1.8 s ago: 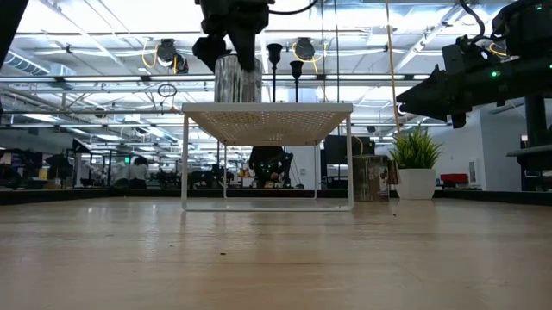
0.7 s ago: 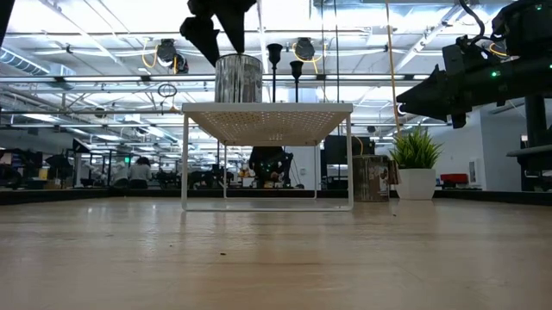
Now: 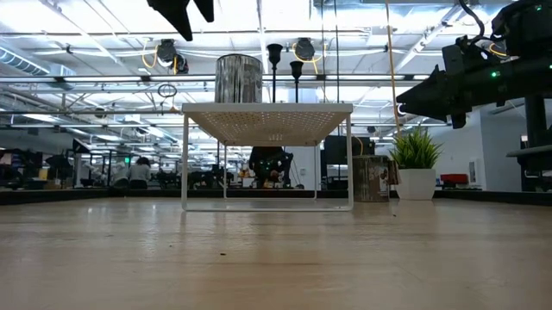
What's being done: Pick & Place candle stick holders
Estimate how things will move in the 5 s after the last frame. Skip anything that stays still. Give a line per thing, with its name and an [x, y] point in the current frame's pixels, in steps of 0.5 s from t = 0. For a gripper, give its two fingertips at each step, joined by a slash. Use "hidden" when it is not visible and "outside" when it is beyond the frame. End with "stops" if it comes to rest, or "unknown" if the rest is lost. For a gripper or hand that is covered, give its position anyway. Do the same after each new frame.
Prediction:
robot's left gripper: [191, 42]/[210, 25] [187, 31]/[205, 18] [177, 15]/[191, 3] [174, 25]/[186, 10] [166, 53]/[173, 30] [151, 80]/[153, 47] [169, 95]/[169, 59] [175, 96]/[175, 60] [178, 92]/[181, 55] [182, 88]/[173, 55] [182, 93]/[172, 59]
robot's right gripper: [400, 99]/[404, 108] [400, 99]/[404, 108] [400, 98]/[404, 107] [400, 99]/[404, 107] [400, 98]/[404, 107] [400, 97]/[404, 106] [402, 63]/[404, 76] [406, 70]/[411, 82] [407, 67]/[411, 80] [399, 54]/[406, 62] [385, 66]/[391, 68]

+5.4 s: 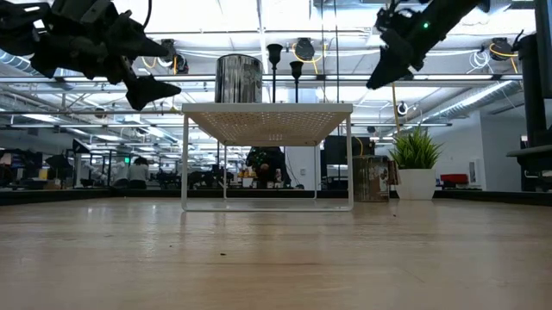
robot's right gripper: [369, 86]/[375, 88] [368, 87]/[377, 89] [370, 89]/[379, 91] [370, 92]/[388, 97] [375, 108]/[399, 117] [366, 116]/[388, 123] [370, 138]/[388, 142] [369, 146]/[379, 147] [365, 153]/[374, 156] [358, 149]/[368, 154] [360, 160]/[371, 166]

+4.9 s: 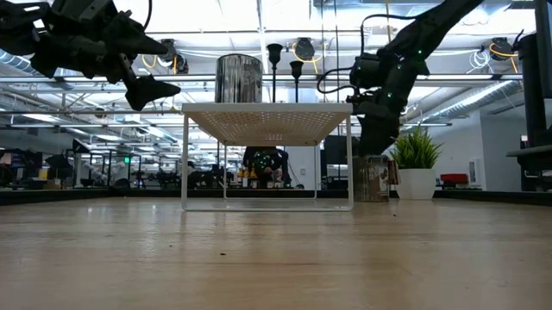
silver candle holder with tag: [371, 178] [371, 178] [371, 178] [371, 178] [372, 178] [373, 178] [373, 178] [373, 178] [374, 178] [377, 178] [382, 178]
robot's right gripper: [360, 158]/[371, 163] [355, 165]/[367, 170] [362, 174]/[374, 177] [354, 169]/[366, 173] [355, 170]/[370, 173] [355, 171]/[372, 173] [355, 171]/[373, 174] [351, 173]/[371, 178] [356, 176]/[372, 178] [355, 177]/[370, 180] [363, 185]/[379, 186]

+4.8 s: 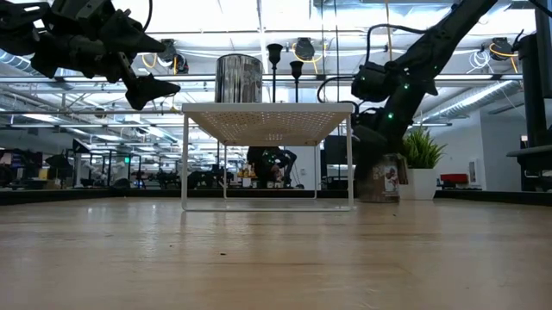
silver candle holder with tag: [379, 178] [387, 178] [392, 178] [385, 161] [379, 145] [363, 91] [333, 52] [312, 68] [304, 77] [304, 79] [306, 81]
robot's right gripper: [357, 181]/[373, 183] [367, 187]/[383, 188] [370, 188]/[383, 188] [366, 181]/[377, 181] [354, 154]/[366, 156] [350, 102]/[364, 113] [307, 34]/[318, 55] [277, 55]/[289, 75] [273, 69]/[285, 86] stops

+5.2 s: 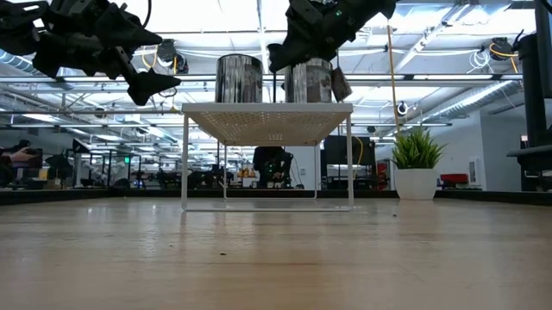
silver candle holder with tag: [308, 82] [308, 82] [308, 82] [308, 82] [300, 82] stops
robot's right gripper: [270, 71]/[284, 89] [262, 60]/[276, 79] [286, 41]/[293, 55] [338, 69]/[343, 75] [329, 81]/[334, 86] [327, 68]/[332, 75] [374, 34]/[374, 47] [443, 6]/[435, 27] [483, 4]/[482, 5] outside outside

